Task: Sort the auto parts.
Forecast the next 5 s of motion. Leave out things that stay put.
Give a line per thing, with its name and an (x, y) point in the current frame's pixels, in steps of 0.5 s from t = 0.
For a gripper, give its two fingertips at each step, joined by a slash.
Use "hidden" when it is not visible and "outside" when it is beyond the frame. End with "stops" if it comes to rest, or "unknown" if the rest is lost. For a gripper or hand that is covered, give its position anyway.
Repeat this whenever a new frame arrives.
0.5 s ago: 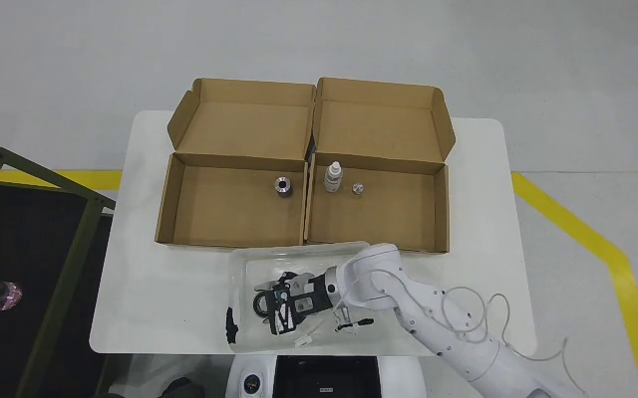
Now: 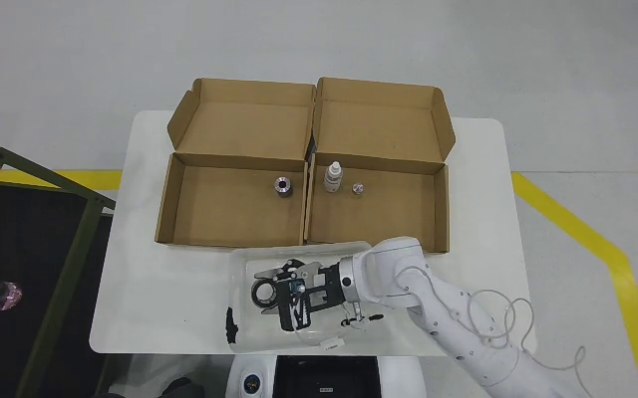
dark metal cylindrical sleeve: (265, 294) (263, 273) (262, 252) (268, 223) (268, 203) (266, 201) hidden hidden hidden hidden (279, 212)
robot's right gripper: (263, 309)/(259, 278) (258, 296)/(256, 262) (257, 271)/(257, 235) (260, 240)/(263, 206) (260, 215)/(266, 186) (260, 216)/(264, 189) (263, 221)/(266, 196) (268, 223)/(270, 200) (271, 226)/(273, 196) (262, 225)/(265, 190) (256, 222)/(262, 172)

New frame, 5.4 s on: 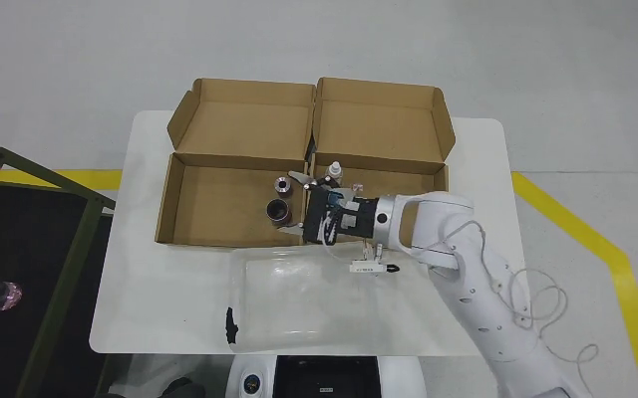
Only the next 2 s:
robot's right gripper: (280, 233)/(292, 174) (324, 227)/(350, 170) (385, 236)/(425, 188) (427, 240)/(489, 196) (442, 238)/(508, 196)

